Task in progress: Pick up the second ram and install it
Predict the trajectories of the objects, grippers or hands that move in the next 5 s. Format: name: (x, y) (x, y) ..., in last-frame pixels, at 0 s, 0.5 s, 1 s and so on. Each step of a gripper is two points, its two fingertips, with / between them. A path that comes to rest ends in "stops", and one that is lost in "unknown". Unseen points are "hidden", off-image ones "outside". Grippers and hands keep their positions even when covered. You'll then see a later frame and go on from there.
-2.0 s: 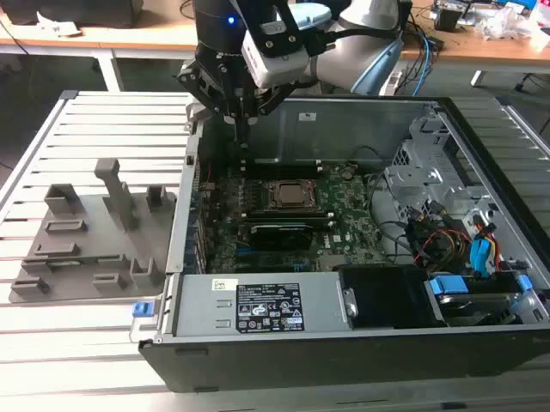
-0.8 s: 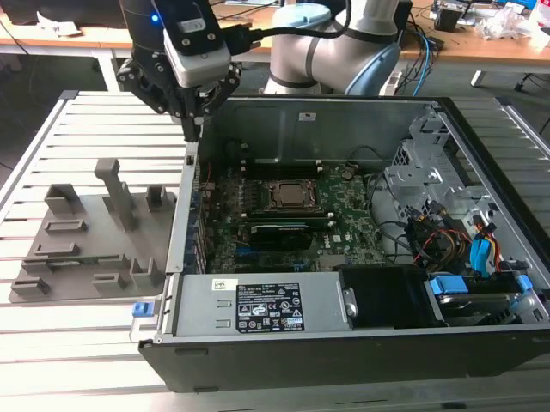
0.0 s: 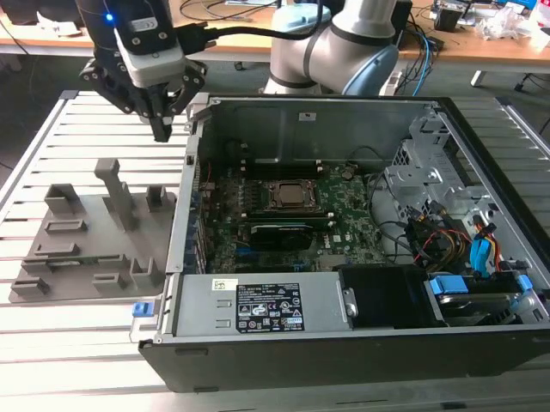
black robot gripper: (159, 141)/(164, 141) (144, 141)/(149, 141) (126, 141)/(131, 141) (112, 141)/(117, 141) (98, 141)/(104, 141) (85, 141)/(90, 141) (73, 142)/(78, 142) (64, 144)/(69, 144) (55, 146)/(60, 145) (47, 148)/(51, 147) (38, 150)/(42, 149)

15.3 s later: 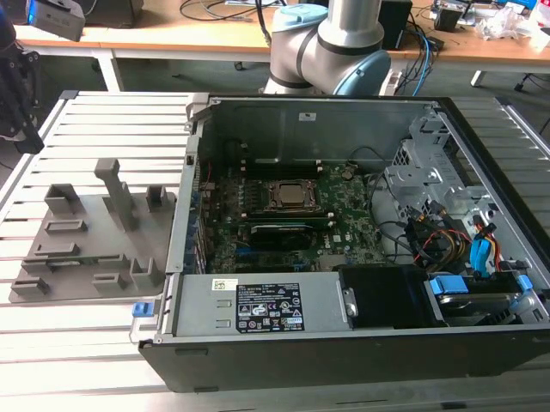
black robot gripper: (32, 153)/(34, 148) (27, 157)/(39, 143) (27, 159)/(40, 144) (29, 163)/(42, 147) (31, 166)/(44, 150) (33, 169)/(46, 153) (35, 171)/(47, 156) (36, 174)/(49, 158) (38, 176)/(50, 161) (39, 179)/(51, 163) (40, 181)/(53, 165)

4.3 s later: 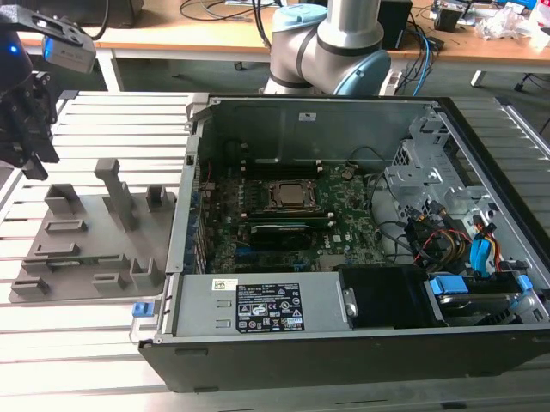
black robot gripper: (39, 178)/(51, 162) (40, 180)/(52, 164) (41, 182)/(53, 167) (43, 185)/(55, 169) (44, 187)/(56, 171) (46, 190)/(58, 174) (48, 194)/(60, 178) (49, 200)/(61, 184) (50, 207)/(62, 190) (51, 210)/(63, 193) (53, 212)/(64, 196)

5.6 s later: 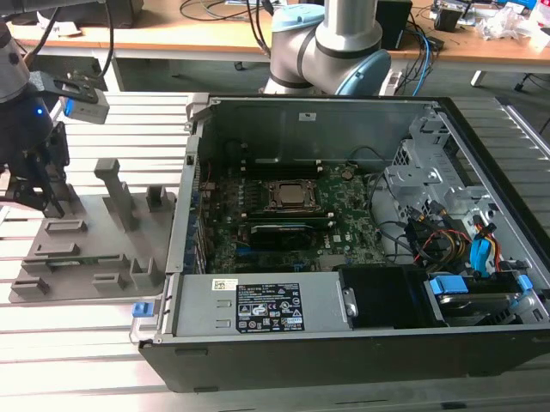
black robot gripper: (55, 215)/(66, 199) (58, 223)/(69, 207) (61, 231)/(71, 215) (64, 239)/(74, 223) (65, 242)/(75, 225) (66, 249)/(76, 231) (68, 257)/(77, 239) (70, 263)/(79, 246) (71, 270)/(80, 252) stops

